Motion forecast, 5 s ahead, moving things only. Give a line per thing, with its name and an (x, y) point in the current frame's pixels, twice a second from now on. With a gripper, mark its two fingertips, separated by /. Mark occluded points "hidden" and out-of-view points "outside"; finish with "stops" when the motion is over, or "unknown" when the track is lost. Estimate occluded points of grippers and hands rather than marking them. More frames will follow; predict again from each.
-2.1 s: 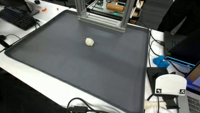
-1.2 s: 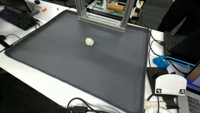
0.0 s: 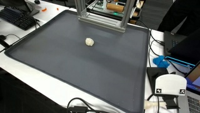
wooden roller with handle: (115, 5) (115, 5) (115, 5) (115, 5) (115, 5) (114, 5) (112, 5) (109, 13) (101, 21) (99, 23) (97, 28)
gripper: outside outside outside outside outside outside outside outside outside outside/(106, 1) (92, 7)/(102, 9)

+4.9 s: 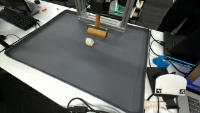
wooden roller with handle: (97, 28) (93, 30) (91, 32) (90, 35) (89, 37) (87, 39) (88, 36) (89, 35) (91, 34) (90, 35) (91, 37)
gripper: (92, 6)/(103, 8) (88, 10)/(98, 12) (85, 13)/(95, 15) (84, 16)/(94, 19) (83, 19)/(93, 22) (82, 22)/(92, 24) (82, 17)/(92, 20) (84, 18)/(93, 20) (86, 17)/(95, 19) (85, 18)/(94, 20) (86, 19)/(96, 21)

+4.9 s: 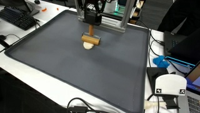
wooden roller with handle: (91, 36) (91, 37) (90, 39) (89, 41) (89, 40) (88, 41) (87, 40) (88, 30) (92, 15) (100, 8) (110, 5)
gripper: (86, 19)/(96, 21) (86, 20)/(96, 22) (85, 22)/(95, 24) (85, 23)/(94, 25) (87, 20)/(96, 22) (87, 21)/(96, 23) (85, 20)/(95, 22) (85, 6)/(95, 9) outside outside outside

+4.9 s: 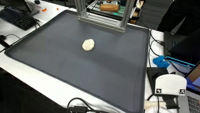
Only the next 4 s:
wooden roller with handle: (109, 5) (114, 4) (115, 4) stops

